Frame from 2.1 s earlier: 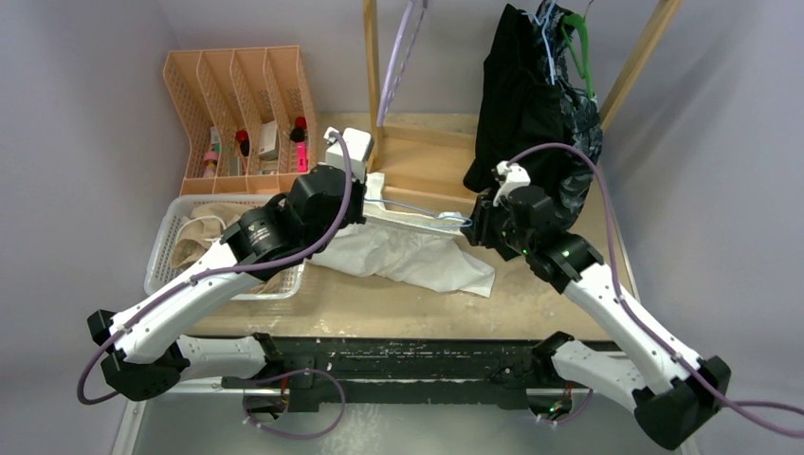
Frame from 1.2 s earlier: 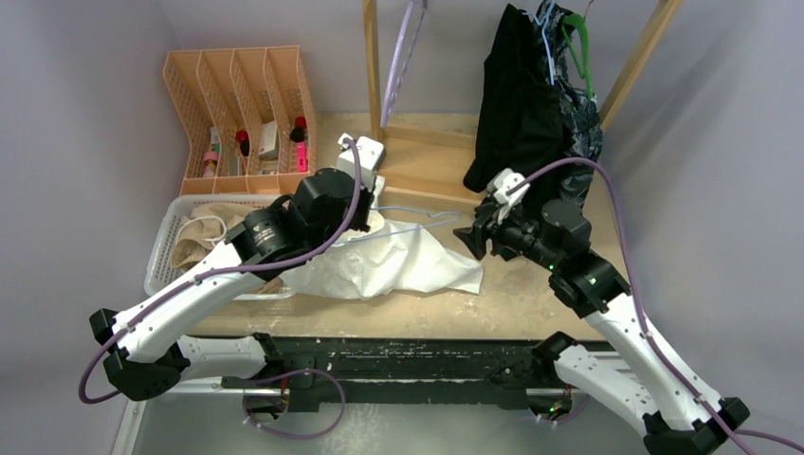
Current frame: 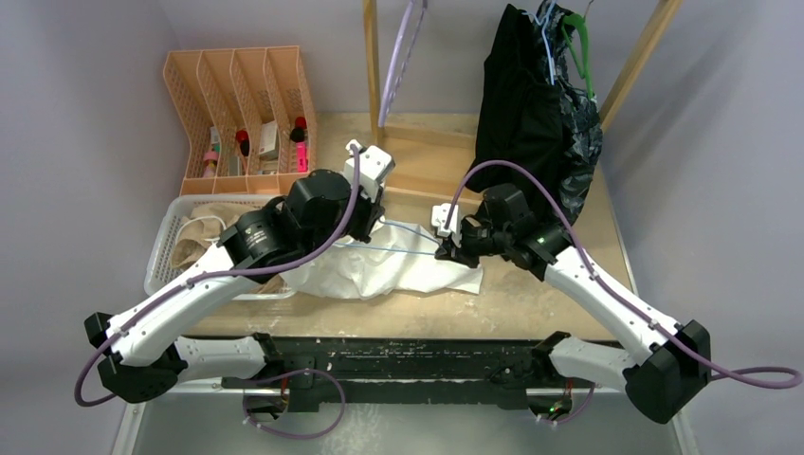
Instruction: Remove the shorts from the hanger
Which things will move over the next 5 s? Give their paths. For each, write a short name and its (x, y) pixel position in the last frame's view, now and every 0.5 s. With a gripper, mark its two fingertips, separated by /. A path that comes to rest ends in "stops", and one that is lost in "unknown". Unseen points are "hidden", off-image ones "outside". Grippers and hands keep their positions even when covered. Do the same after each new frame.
white shorts: (376, 255) (379, 252) (384, 251) (386, 250) (387, 249) (386, 249) (386, 248) (388, 246) (390, 254) (395, 265) (400, 273)
light blue wire hanger: (387, 235) (388, 222) (392, 210) (410, 207) (427, 206) (436, 201) (456, 179) (485, 141) (496, 126) (494, 104) (476, 70)
robot's left gripper: (381, 207)/(382, 208) (344, 194)/(377, 205) (320, 193)/(362, 202) (288, 195)/(330, 190) (343, 200)/(379, 199) (365, 200)/(365, 200) (348, 208)/(364, 207) (348, 234)/(379, 233) (371, 268)/(377, 269) (394, 294)/(396, 295) (370, 265)/(400, 273)
robot's right gripper: (435, 256)/(435, 256) (436, 268)/(436, 268) (429, 257)/(429, 257) (443, 268)/(443, 268) (452, 273)/(452, 273) (454, 270)/(454, 270) (475, 255)/(475, 255) (486, 222)/(486, 222) (491, 213)/(491, 213) (489, 192)/(489, 192) (477, 161)/(477, 161)

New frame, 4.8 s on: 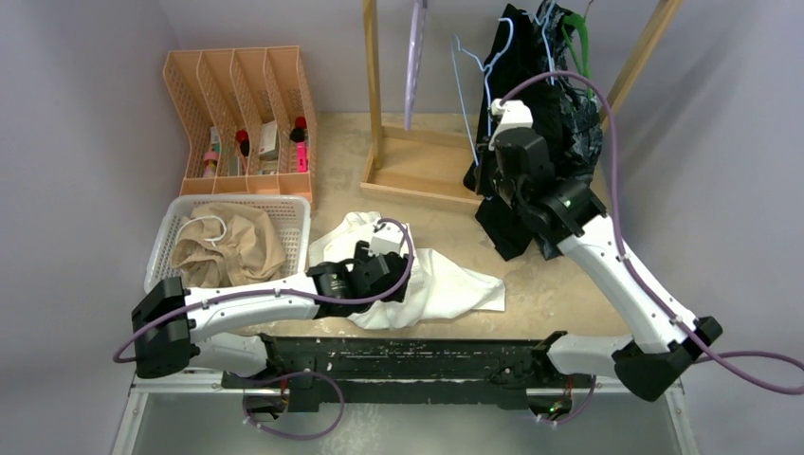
light blue wire hanger: (480, 88) (470, 44) (462, 37) (454, 31) (456, 34) (461, 37) (459, 55) stops
robot's left gripper: (377, 272)/(402, 280) (363, 259)/(397, 265) (361, 258)/(395, 264) (358, 256)/(393, 262) (357, 256)/(391, 263) (357, 257)/(391, 263) (351, 254)/(386, 258) (361, 263)/(396, 265) (399, 276)/(402, 276) (386, 268)/(386, 268) (388, 268)/(389, 268)
robot's right gripper: (478, 170)/(478, 170) (475, 138)/(475, 138) (467, 120)/(467, 120) (465, 114)/(465, 114) (465, 115)/(466, 115) (458, 116)/(469, 114) (445, 151)/(484, 142) (458, 224)/(489, 223) (441, 273)/(468, 277) (439, 287)/(444, 288) (406, 286)/(409, 286)

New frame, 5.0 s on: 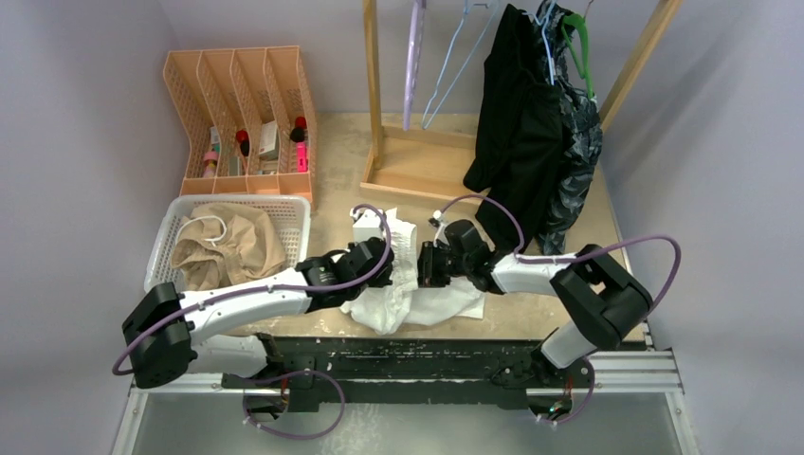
white shorts: (404, 279) (390, 259) (413, 275) (422, 281) (429, 283) (426, 281) (387, 277) (348, 224) (307, 184) (253, 187) (206, 210)
robot's left gripper: (388, 267)/(389, 267) (378, 254)/(379, 254) (400, 273)/(412, 277) (416, 287)/(445, 300) (423, 291)/(454, 302) (439, 299)/(440, 299) (404, 275)/(407, 275) (359, 220)/(362, 220) (319, 182)/(322, 181) (259, 179)/(261, 177) (191, 208)/(193, 206)
robot's right gripper: (404, 285)/(406, 285) (423, 257)/(439, 259) (467, 246)/(487, 255) (468, 253)/(489, 261) (471, 252)/(492, 261) (497, 239)/(521, 255) (493, 245)/(518, 256) (474, 254)/(500, 259) (469, 260)/(495, 265) (473, 263)/(498, 269) (462, 264)/(489, 269)

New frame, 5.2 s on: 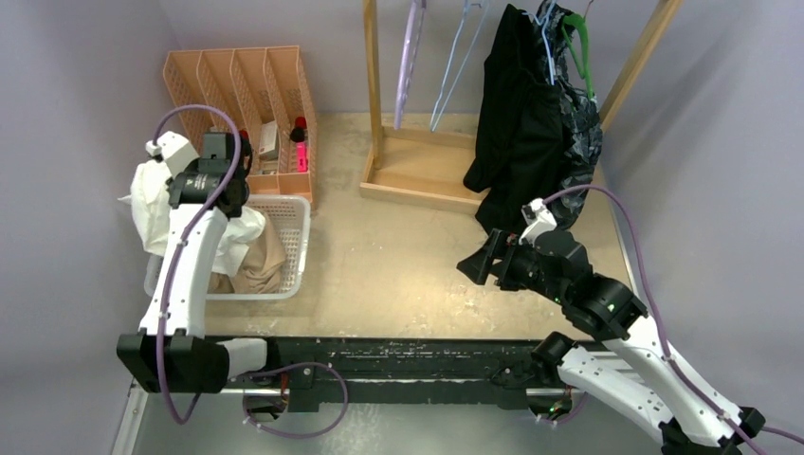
white shorts: (192, 221) (227, 247) (234, 246) stops
robot's left gripper: (198, 209)/(201, 207) (239, 250)/(241, 248) (236, 252)/(251, 236) (222, 217)/(239, 195) (253, 274)/(263, 259) (204, 234)/(222, 200) (276, 230)/(303, 210) (298, 239)/(328, 224) (302, 234)/(333, 220) (300, 240)/(331, 227) (276, 236)/(312, 225)
robot's right gripper: (458, 265)/(485, 269) (455, 261)/(483, 264) (463, 267)/(490, 269) (463, 270)/(491, 272) (474, 269)/(504, 273) (476, 253)/(513, 257) (500, 214)/(539, 220) (519, 150)/(564, 157) (545, 123)/(577, 130) (532, 119)/(555, 122) (534, 106)/(551, 107)

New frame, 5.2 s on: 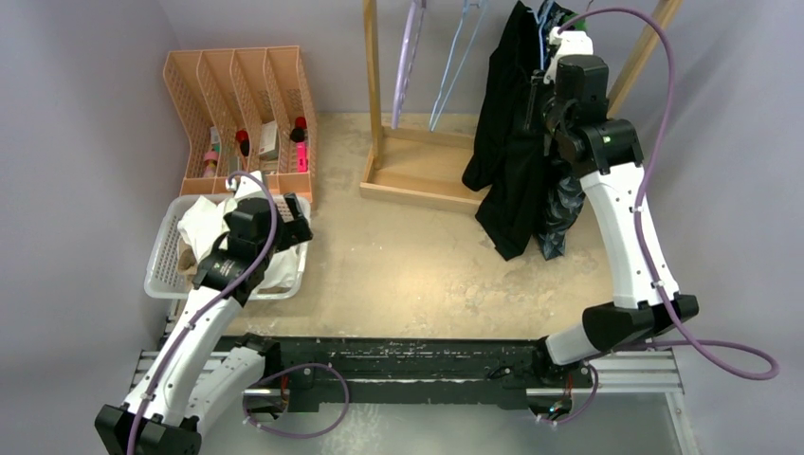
black shorts: (514, 136) (511, 140) (509, 144) (507, 141) (505, 137) (503, 134) (502, 141) (500, 156) (488, 208) (473, 228) (452, 239)
light blue wire hanger: (538, 41) (533, 44) (528, 47) (528, 44) (528, 40) (529, 36) (526, 50) (532, 77) (508, 149) (472, 189) (435, 213)
robot's left gripper: (268, 233)/(304, 221) (258, 230)/(295, 218) (260, 235)/(297, 223) (260, 234)/(297, 223) (261, 234)/(298, 224) (262, 235)/(298, 224) (262, 235)/(299, 224) (262, 235)/(299, 224) (260, 236)/(298, 225) (277, 235)/(313, 224) (334, 227)/(350, 209)
robot's right gripper: (532, 110)/(543, 110) (547, 105)/(547, 105) (530, 109)/(531, 109) (510, 108)/(535, 107) (518, 101)/(529, 102) (524, 97)/(526, 97) (519, 107)/(521, 107) (519, 148)/(520, 148) (500, 215)/(501, 215) (475, 256)/(475, 256) (460, 275)/(460, 275)

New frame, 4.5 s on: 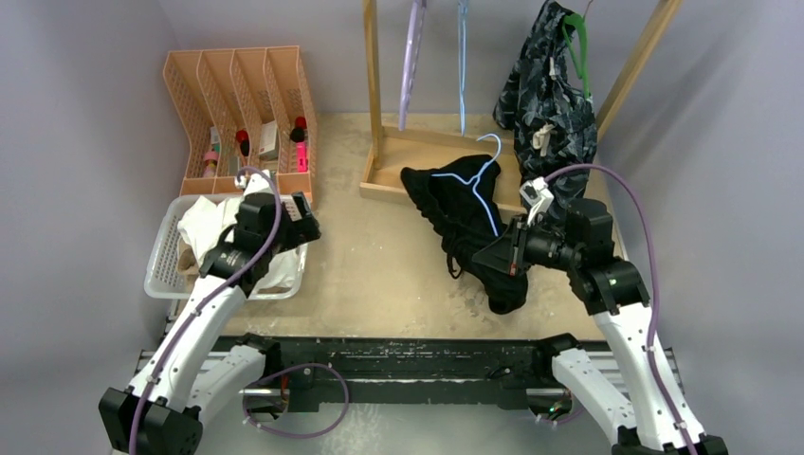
black shorts: (472, 229) (451, 239) (418, 272) (413, 281) stops
light blue wire hanger: (470, 191) (432, 214) (403, 231) (398, 229) (403, 224) (409, 225) (420, 225) (416, 229) (409, 232) (413, 230) (418, 228)
robot's left gripper: (280, 235)/(315, 223) (335, 225)/(351, 207) (331, 237)/(350, 222) (344, 250)/(364, 240) (383, 243)/(402, 238) (379, 240)/(396, 233) (368, 222)/(368, 222) (336, 222)/(336, 222) (324, 223)/(324, 223) (328, 236)/(328, 236) (317, 242)/(342, 235)
robot's right gripper: (474, 257)/(474, 257) (458, 277)/(458, 277) (424, 294)/(425, 293) (421, 284)/(422, 284) (426, 280)/(427, 280) (432, 284)/(433, 283) (448, 285)/(449, 285) (447, 297)/(448, 297) (440, 297)/(440, 297) (442, 295)/(442, 294) (439, 287)/(440, 287)

